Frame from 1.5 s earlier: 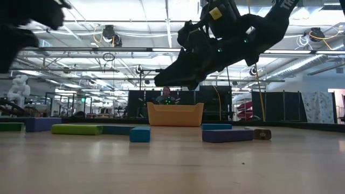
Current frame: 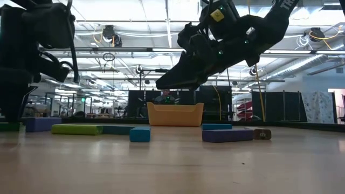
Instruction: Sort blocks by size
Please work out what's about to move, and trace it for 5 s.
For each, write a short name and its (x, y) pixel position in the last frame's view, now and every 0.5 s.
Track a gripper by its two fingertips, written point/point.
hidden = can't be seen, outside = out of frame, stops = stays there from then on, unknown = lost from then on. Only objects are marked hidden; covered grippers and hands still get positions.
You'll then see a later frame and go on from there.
dark green block: (9, 127) (8, 127) (7, 127) (12, 114) (21, 91) (30, 68) (8, 47) hidden hidden hidden hidden
robot's left gripper: (15, 118)/(8, 124) (17, 116)/(8, 119) (6, 127)/outside (3, 129)/outside (22, 119)/(18, 120) (42, 72)/(40, 71) outside outside outside outside outside

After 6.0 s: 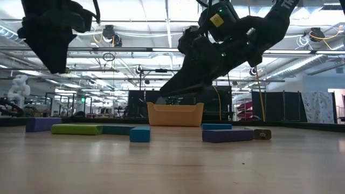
purple block: (44, 124) (44, 124) (44, 124) (44, 124) (44, 124) (45, 124) (44, 115) (29, 76) hidden hidden hidden
robot's left gripper: (55, 73)/(62, 73) (59, 73)/(70, 72) (55, 84)/(68, 86) (52, 93)/(65, 97) (45, 119)/(60, 121) (41, 127)/(52, 129) (45, 127)/(49, 128) (37, 81)/(41, 81) outside outside outside

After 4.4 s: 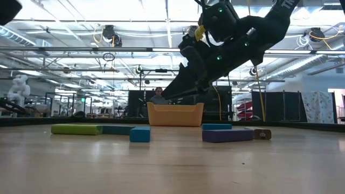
blue block: (217, 127) (217, 127) (217, 127) (217, 127) (217, 127) (217, 127) (217, 127) (220, 127) (220, 127) (216, 124) (194, 110)
robot's left gripper: outside outside outside outside outside outside outside (71, 38)/(63, 32) (109, 33)/(110, 32) (120, 62)/(122, 65) (139, 71)/(139, 76)
robot's right gripper: (162, 95)/(164, 96) (161, 93)/(164, 96) (160, 91)/(163, 93) (160, 92)/(163, 94) (167, 113)/(170, 112) (190, 121)/(191, 117) (213, 126)/(212, 123) (219, 129)/(218, 128) (225, 134)/(224, 131) (214, 131)/(215, 130) (186, 107)/(185, 109)

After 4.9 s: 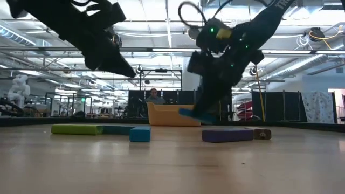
blue block: (197, 116) (183, 88) (184, 86) (184, 86) (184, 86) (182, 83) (156, 70) (127, 64) hidden hidden hidden
blue block: (140, 134) (140, 134) (140, 134) (140, 134) (140, 134) (140, 134) (140, 134) (140, 134) (140, 134) (134, 133) (127, 132)
robot's left gripper: (132, 70)/(135, 75) (161, 76)/(156, 87) (174, 69)/(168, 83) (176, 69)/(171, 79) (176, 73)/(173, 79) (178, 65)/(176, 69) (154, 52)/(154, 53) (92, 51)/(91, 47) outside outside outside
robot's right gripper: (192, 116)/(191, 117) (179, 85)/(176, 89) (179, 83)/(176, 87) (178, 81)/(175, 86) (178, 78)/(174, 83) (176, 72)/(171, 81) (175, 93)/(174, 100) (166, 93)/(165, 97) (150, 113)/(150, 114) (128, 124)/(131, 124) (126, 119)/(133, 117)

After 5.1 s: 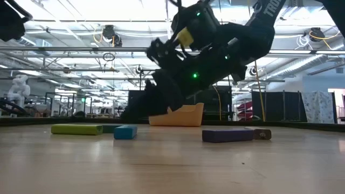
blue block: (126, 132) (126, 132) (119, 131) (139, 130) (158, 129) (161, 129) (162, 129) (159, 127) (154, 126) stops
dark teal block: (113, 129) (113, 129) (110, 129) (108, 128) (116, 128) (119, 129) (119, 129) (118, 129) (118, 129) (117, 125) (116, 117)
lime green block: (77, 129) (77, 129) (72, 129) (64, 129) stops
robot's left gripper: outside outside outside (75, 61)/(71, 58) (97, 61)/(94, 62) (94, 80)/(89, 85) (96, 84)/(91, 90) (100, 93)/(96, 96) (103, 103)/(95, 111) (104, 103)/(94, 112) (107, 103)/(96, 112)
robot's right gripper: (123, 115)/(130, 112) (118, 105)/(126, 104) (105, 130)/(114, 128) (117, 137)/(122, 134) (124, 134)/(127, 133) (124, 119)/(125, 119) (124, 119)/(126, 117) (126, 136)/(132, 132) (132, 139)/(134, 138) (127, 130)/(129, 127) (124, 114)/(126, 111)

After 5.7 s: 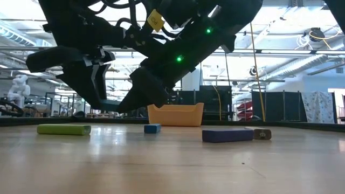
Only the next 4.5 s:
blue block: (153, 128) (153, 128) (153, 128) (153, 128) (153, 128) (156, 128) (158, 129) stops
dark teal block: (114, 106) (107, 92) (93, 77) (53, 63) (17, 58) hidden hidden hidden hidden hidden
robot's left gripper: (106, 104)/(102, 108) (99, 97)/(97, 99) (86, 75)/(83, 75) (44, 69)/(39, 67) outside outside outside outside (4, 60)/outside (51, 58)/(40, 53)
robot's right gripper: (119, 104)/(121, 101) (118, 98)/(125, 92) (130, 94)/(138, 87) (136, 102)/(143, 94) (143, 113)/(150, 106) (155, 126)/(161, 119) (156, 121)/(162, 115) (150, 112)/(157, 108) (115, 91)/(124, 92) (82, 110)/(97, 111)

